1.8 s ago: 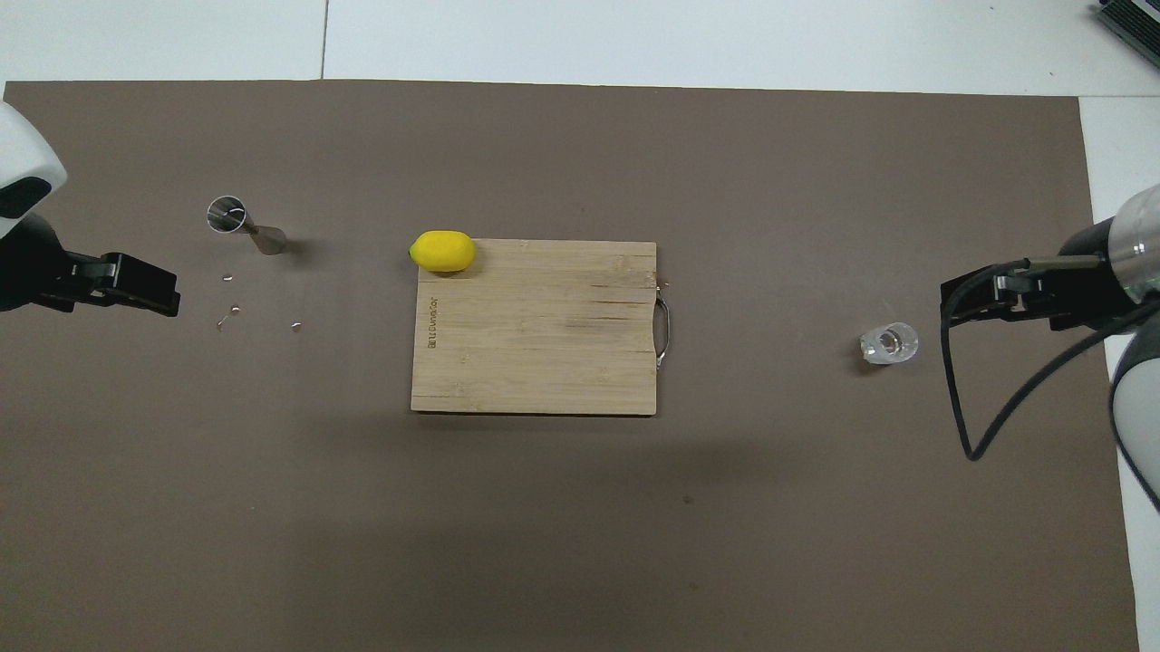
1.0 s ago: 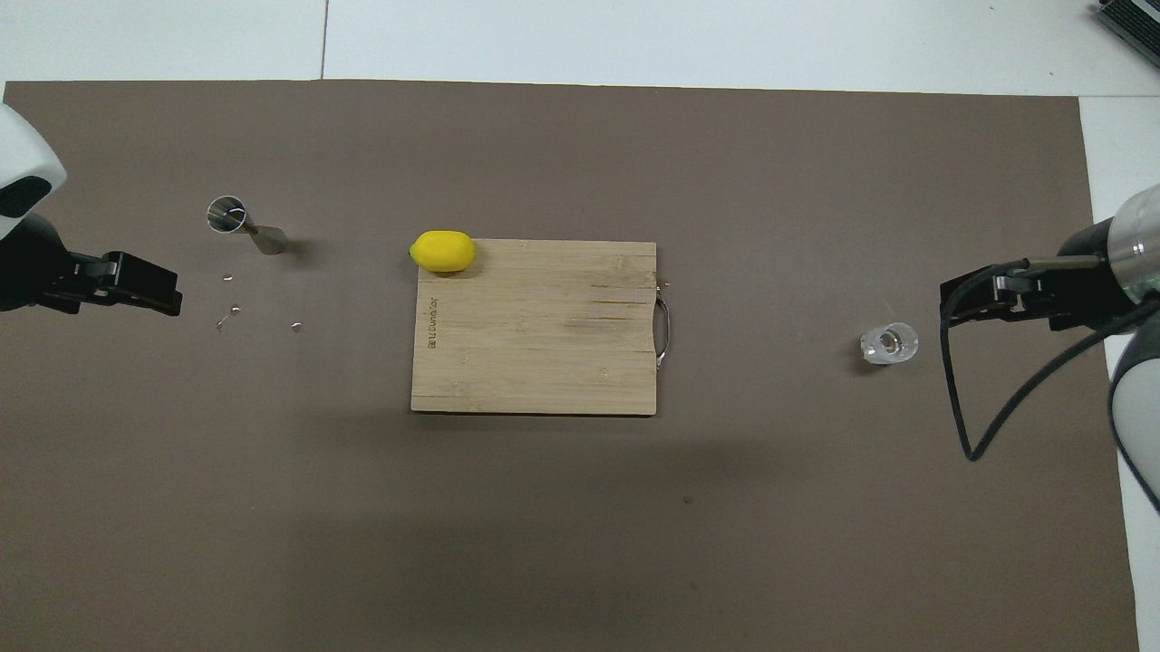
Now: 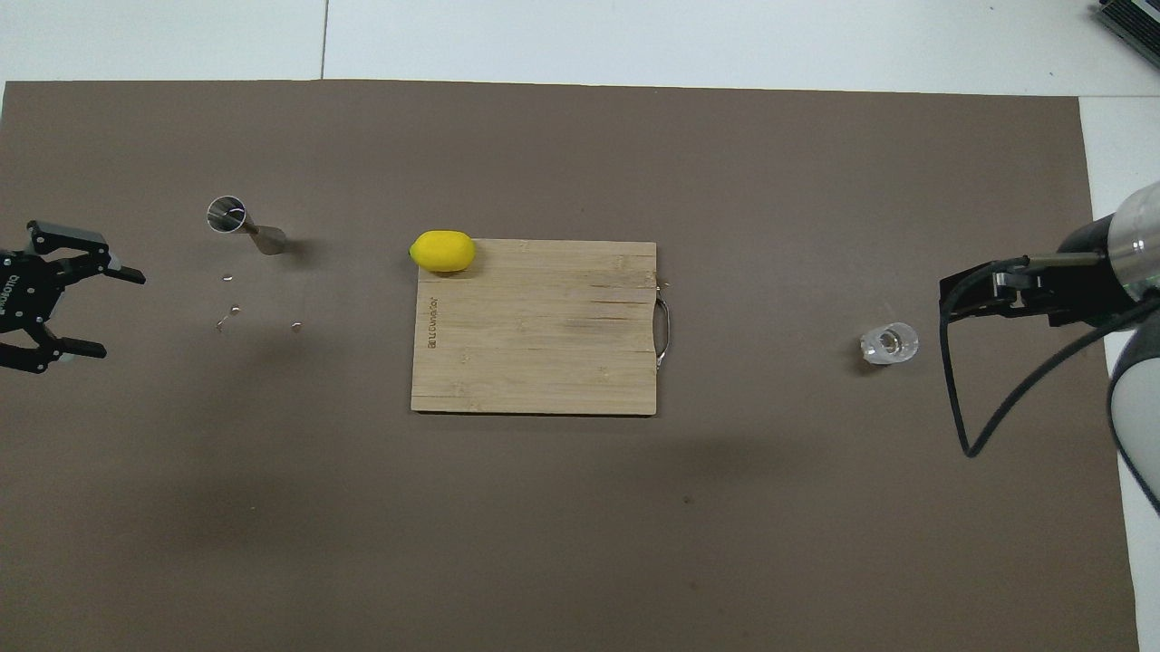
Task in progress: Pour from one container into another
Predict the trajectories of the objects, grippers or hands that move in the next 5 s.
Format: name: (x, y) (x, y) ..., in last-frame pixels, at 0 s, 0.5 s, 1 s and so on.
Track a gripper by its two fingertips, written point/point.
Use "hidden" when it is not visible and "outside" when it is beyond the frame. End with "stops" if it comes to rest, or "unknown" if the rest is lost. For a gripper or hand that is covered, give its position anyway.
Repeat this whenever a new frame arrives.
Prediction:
metal jigger: (245, 225) (245, 225) (245, 225) (245, 225) (245, 225) (245, 225) (245, 225) (245, 225) (246, 225) (256, 216) (317, 197)
robot's left gripper: (135, 278)/(102, 349) (123, 262)/(133, 336) (145, 254)/(172, 314) (179, 228)/(212, 282) (193, 220)/(228, 266) (192, 209)/(229, 255) (202, 200)/(240, 246) (210, 197)/(247, 243) (214, 199)/(246, 237) (226, 201)/(246, 226) (299, 173)/(316, 204)

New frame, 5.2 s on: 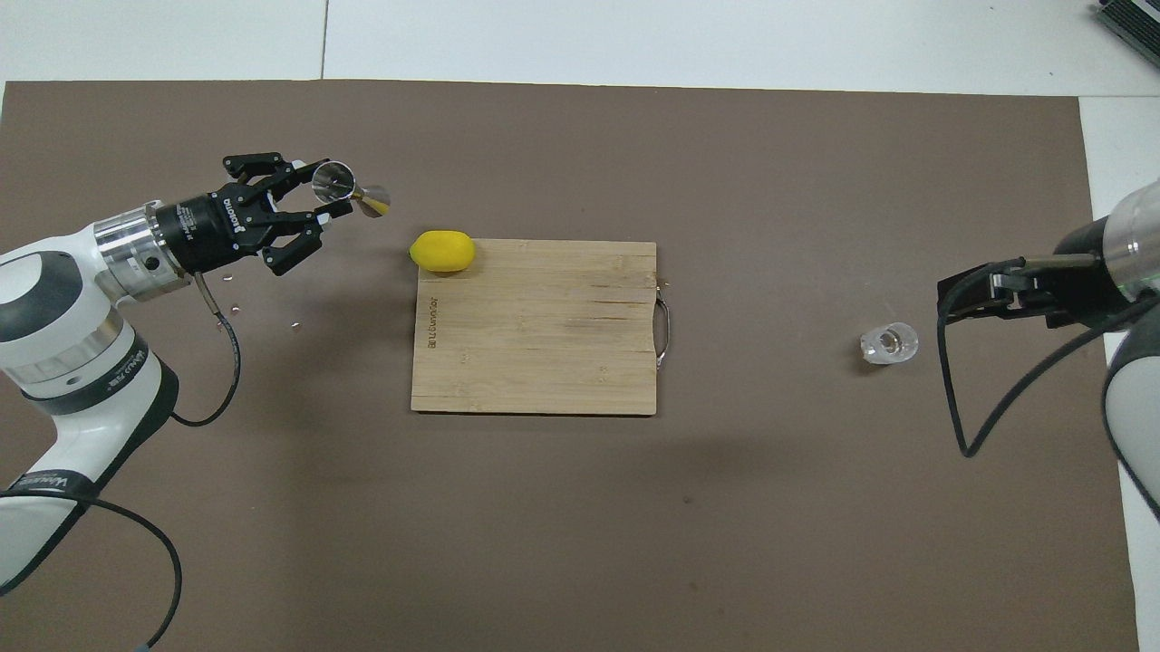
metal jigger: (350, 188) (465, 203) (559, 240) (591, 268) (607, 269) stops
robot's left gripper: (333, 163)/(349, 197) (458, 179)/(473, 216) (559, 219)/(577, 252) (585, 249)/(604, 280) (600, 243)/(618, 274) (607, 247)/(625, 277) (605, 249)/(622, 280) (582, 228)/(616, 286) (550, 208)/(583, 277) (452, 202)/(468, 277) (333, 167)/(334, 246)
robot's right gripper: (1048, 315)/(946, 312) (1049, 315)/(947, 312) (1052, 317)/(950, 313) (1058, 320)/(956, 313) (1029, 307)/(941, 262) (988, 300)/(942, 224) (981, 316)/(963, 240) (967, 336)/(967, 267) (938, 358)/(945, 294) (913, 375)/(927, 313) (904, 374)/(922, 315)

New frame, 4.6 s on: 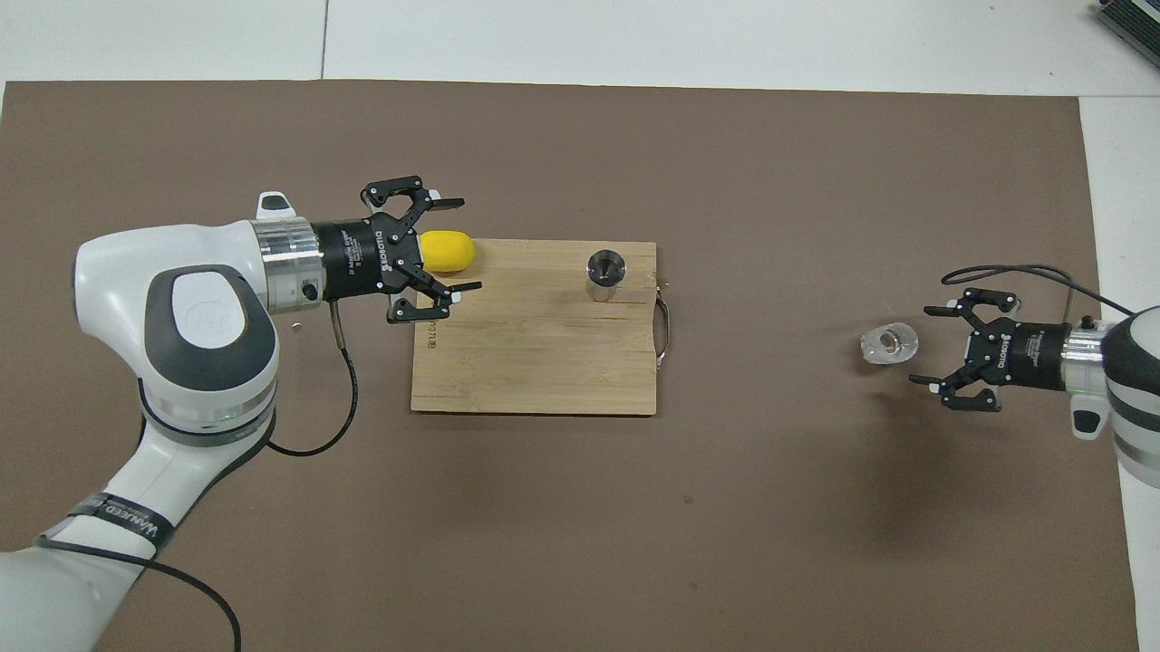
small clear glass: (888, 344) (888, 344) (888, 344) (888, 344) (891, 339) (860, 321) (795, 288) (739, 259) (690, 241) (658, 247) (647, 263)
robot's left gripper: (435, 201)/(449, 278) (310, 159)/(308, 238) (239, 145)/(208, 217) (207, 216)/(129, 249) (177, 310)/(86, 312) (165, 323)/(73, 324) (147, 332)/(51, 333) (139, 330)/(35, 329) (146, 328)/(44, 328) (130, 327)/(28, 330) (124, 326)/(21, 331)
robot's right gripper: (911, 375)/(925, 314) (903, 374)/(922, 315) (884, 369)/(907, 312) (880, 364)/(900, 316) (877, 352)/(890, 321) (864, 335)/(877, 303) (783, 308)/(790, 271) (736, 280)/(744, 242) (684, 259)/(691, 221) (667, 265)/(668, 226) (656, 280)/(652, 242)

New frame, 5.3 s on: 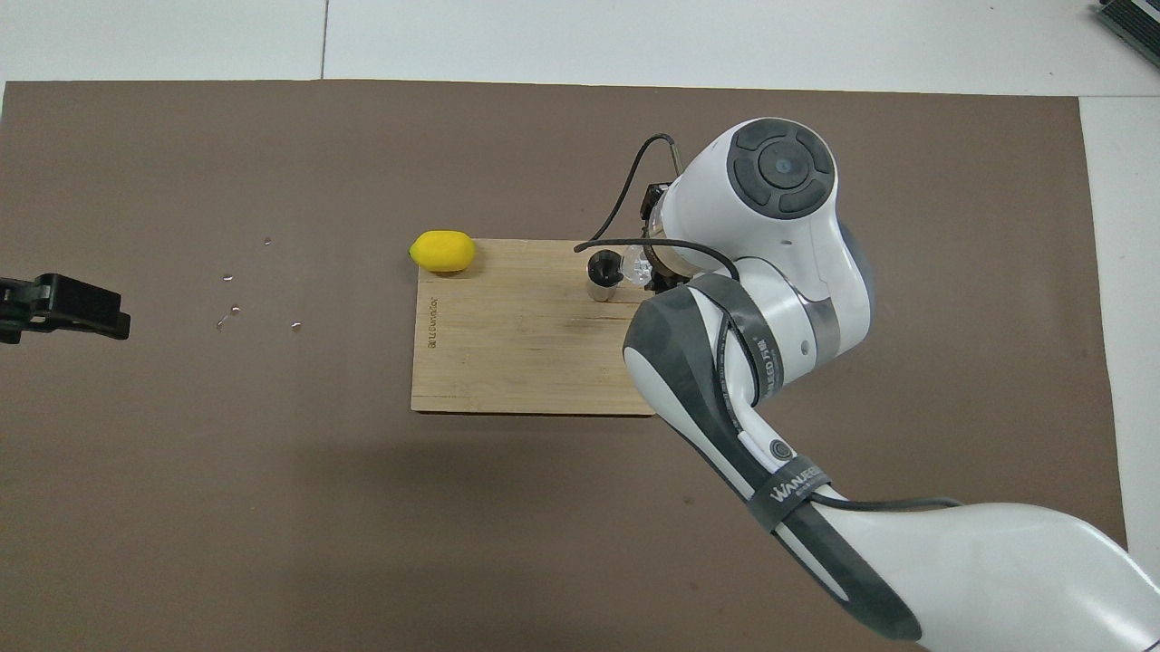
small clear glass: (643, 268) hidden hidden hidden hidden hidden hidden hidden hidden (646, 236) (675, 223)
robot's right gripper: (656, 281)/(651, 243) (653, 281)/(647, 243) (654, 272)/(645, 234) (655, 268)/(645, 230) (657, 263)/(644, 225) (647, 266)/(633, 229) (647, 265)/(633, 228) (643, 268)/(630, 230) (641, 270)/(631, 231) (655, 259)/(651, 219) (681, 243)/(684, 204)

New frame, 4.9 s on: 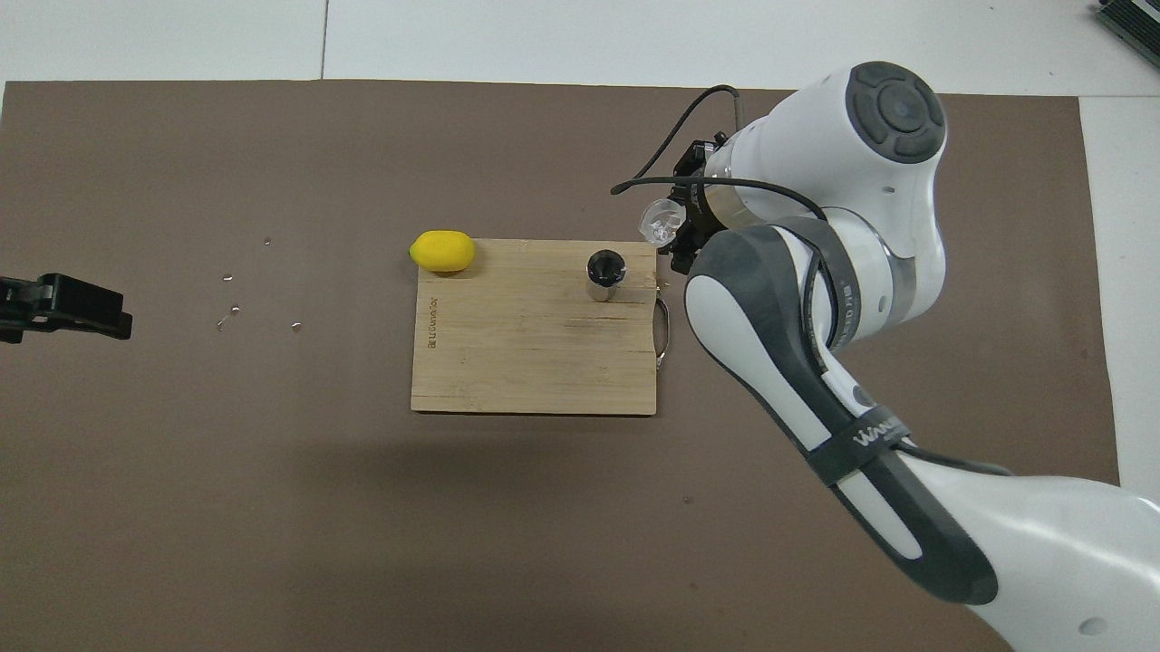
small clear glass: (663, 221) (746, 238) (820, 259) (857, 299) (882, 327) (889, 336) stops
robot's right gripper: (676, 245)/(678, 205) (738, 247)/(742, 210) (815, 279)/(816, 243) (851, 315)/(848, 280) (885, 347)/(879, 313) (888, 353)/(882, 319) (916, 374)/(904, 312) (988, 388)/(955, 332) (1012, 357)/(948, 327) (932, 340)/(861, 323) (919, 317)/(842, 296)

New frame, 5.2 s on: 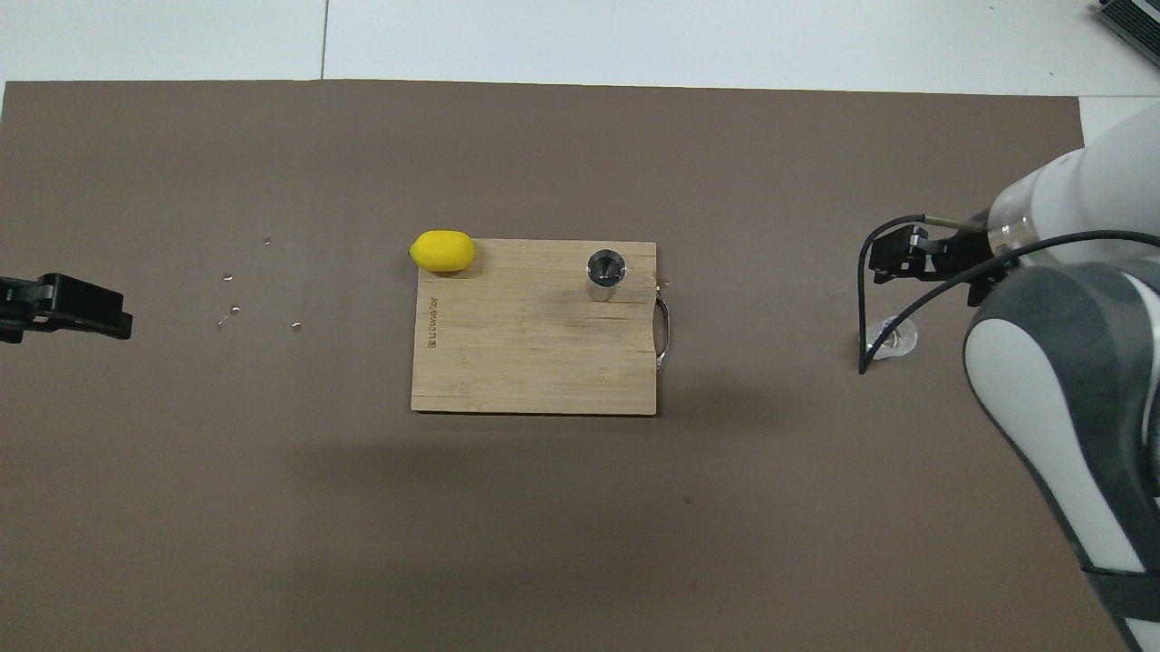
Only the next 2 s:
robot's right gripper: (965, 296)/(880, 275) (1047, 272)/(945, 248) (1053, 290)/(950, 269) (1070, 298)/(965, 280) (1074, 319)/(972, 297)

